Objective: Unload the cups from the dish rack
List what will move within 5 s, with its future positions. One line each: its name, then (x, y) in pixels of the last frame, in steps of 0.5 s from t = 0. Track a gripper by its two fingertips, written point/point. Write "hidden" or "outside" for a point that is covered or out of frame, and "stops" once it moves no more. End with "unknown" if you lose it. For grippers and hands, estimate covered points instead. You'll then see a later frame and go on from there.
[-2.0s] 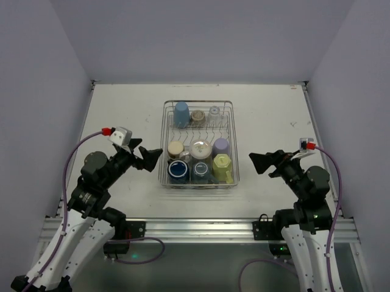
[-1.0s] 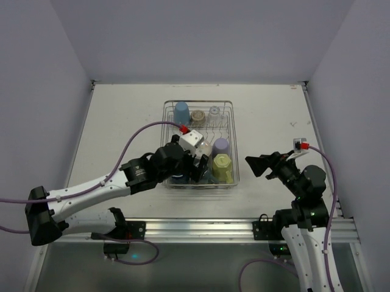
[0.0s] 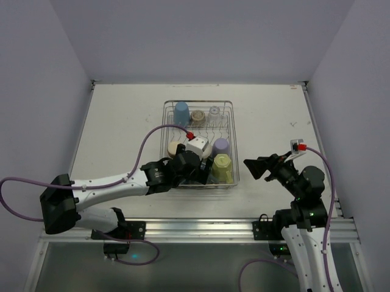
grey-teal mug: (202, 173) (202, 173) (202, 173) (201, 170) (197, 167) (196, 158) (205, 151) (215, 150) (219, 153) (224, 153) (225, 153)
robot's left gripper: (192, 162)/(210, 171) (193, 164)/(211, 173) (196, 164)/(210, 170) (194, 163)/(209, 169) (190, 157)/(205, 164) (187, 146)/(204, 153) (195, 139)/(211, 147) (204, 137)/(217, 149) (211, 140)/(222, 156) (213, 141)/(222, 158) (199, 136)/(213, 157)
robot's right gripper: (245, 160)/(257, 158) (245, 160)/(256, 158) (244, 160)/(256, 159) (245, 159)/(256, 158) (243, 155)/(252, 154) (236, 153)/(242, 152) (231, 153)/(235, 153) (232, 146)/(233, 148) (228, 150)/(225, 151) (228, 150)/(225, 149) (226, 152)/(224, 151)

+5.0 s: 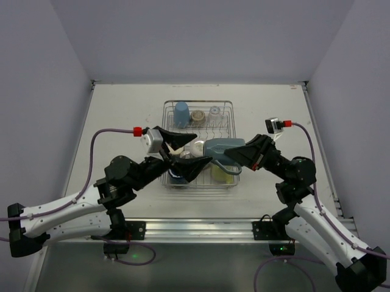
grey-teal mug: (225, 153) (244, 120) (258, 110) (260, 120) stops
yellow-green mug: (222, 168) (222, 168) (222, 168) (222, 168) (222, 168) (222, 168) (222, 168) (222, 168) (222, 168) (222, 167) (215, 159)
robot's left gripper: (197, 136)/(211, 156) (167, 139)/(187, 152) (149, 154)/(171, 164) (158, 161)/(178, 174) (160, 162)/(180, 175) (181, 163)/(200, 176) (205, 162)/(226, 169) (209, 160)/(231, 163) (211, 159)/(233, 162) (214, 160)/(232, 162) (206, 149)/(225, 152)
robot's right gripper: (225, 151)/(224, 151) (235, 117)/(236, 117) (251, 110)/(254, 110) (249, 114)/(252, 114) (250, 117)/(255, 118) (249, 102)/(267, 105) (246, 125)/(262, 128) (251, 130)/(269, 129) (248, 138)/(264, 133) (247, 140)/(262, 135) (244, 142)/(255, 140)

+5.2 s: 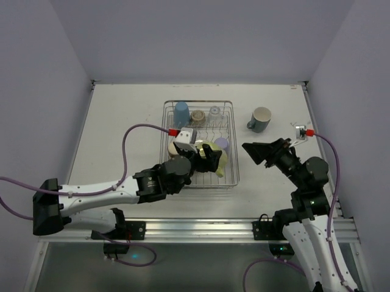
yellow-green mug: (213, 156) (210, 153) (213, 154) (217, 155) (246, 139) (275, 126) (289, 120) stops
robot's left gripper: (202, 147)/(221, 151) (199, 142)/(212, 147) (204, 144)/(215, 149) (196, 138)/(207, 146) (161, 141)/(180, 148) (146, 160)/(167, 168) (144, 160)/(165, 169) (146, 160)/(167, 169) (158, 164)/(179, 175) (167, 167)/(188, 177) (168, 162)/(189, 170)
robot's right gripper: (244, 144)/(251, 143) (228, 160)/(227, 158) (219, 158)/(217, 156) (218, 159)/(217, 158) (237, 135)/(238, 135) (280, 132)/(281, 133) (284, 112)/(286, 113) (282, 116)/(285, 118) (281, 97)/(296, 108) (256, 117)/(271, 124) (248, 128)/(263, 131)

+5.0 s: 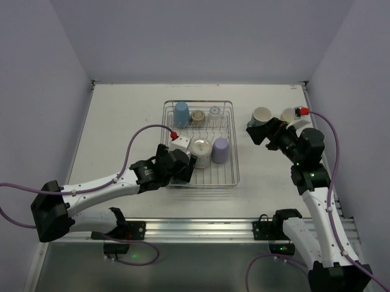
dark blue mug: (179, 172) hidden hidden (182, 153) (190, 153) (206, 153) (240, 152) (263, 150) (259, 149) stops
robot's left gripper: (169, 162)/(189, 170) (171, 166)/(189, 172) (164, 160)/(183, 165) (170, 148)/(186, 152) (178, 150)/(190, 154) (175, 149)/(186, 152) (138, 150)/(160, 151) (136, 156)/(159, 159) (156, 158)/(177, 166) (185, 149)/(204, 162) (195, 145)/(212, 158)
robot's right gripper: (248, 128)/(263, 131) (247, 132)/(261, 134) (238, 140)/(248, 139) (204, 167)/(208, 161) (189, 170)/(191, 162) (191, 167)/(191, 165) (243, 142)/(245, 142) (251, 147)/(252, 147) (246, 148)/(249, 148) (242, 135)/(261, 138) (240, 141)/(259, 143)

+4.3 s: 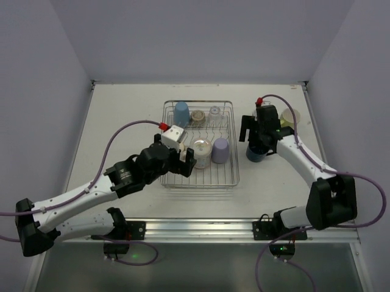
white floral mug with orange interior: (199, 153) (199, 153) (199, 153) (199, 153) (200, 152) (195, 151) (197, 141) (203, 137) (214, 143) (217, 147) (236, 149)
robot's left gripper: (175, 151)/(196, 161) (196, 146)/(213, 161) (193, 139)/(211, 152) (195, 142)/(211, 154) (199, 143)/(212, 152) (189, 141)/(205, 151) (186, 131)/(204, 138) (189, 129)/(204, 135) (200, 136)/(210, 140) (197, 139)/(205, 144) (169, 132)/(184, 143)
robot's right gripper: (241, 137)/(259, 139) (241, 140)/(260, 142) (238, 142)/(256, 143) (237, 143)/(255, 143) (234, 144)/(251, 145) (219, 148)/(231, 145) (217, 153)/(224, 151) (215, 156)/(219, 150) (210, 156)/(211, 150) (214, 155)/(214, 152) (219, 143)/(220, 143)

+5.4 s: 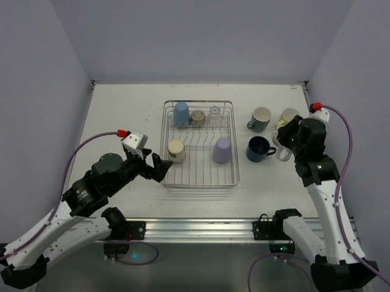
white floral mug with orange interior: (287, 139) (291, 149) stops
lavender cup: (222, 150) (222, 150) (222, 150) (222, 150) (222, 150) (222, 150) (221, 149) (215, 140) (213, 148) (210, 146) (214, 152)
robot's left gripper: (153, 151)/(172, 162) (149, 155)/(169, 165) (152, 156)/(171, 166) (163, 155)/(181, 166) (204, 150)/(220, 162) (219, 140)/(234, 150) (221, 138)/(232, 145) (205, 130)/(216, 135) (203, 140)/(211, 143) (197, 136)/(205, 140) (201, 143)/(207, 147)
robot's right gripper: (280, 128)/(283, 129) (285, 141)/(288, 142) (281, 139)/(285, 142) (283, 121)/(293, 129) (265, 139)/(273, 143) (256, 150)/(262, 152) (255, 153)/(260, 154) (234, 162)/(238, 160) (221, 163)/(223, 159) (221, 160)/(224, 156) (214, 155)/(214, 155)

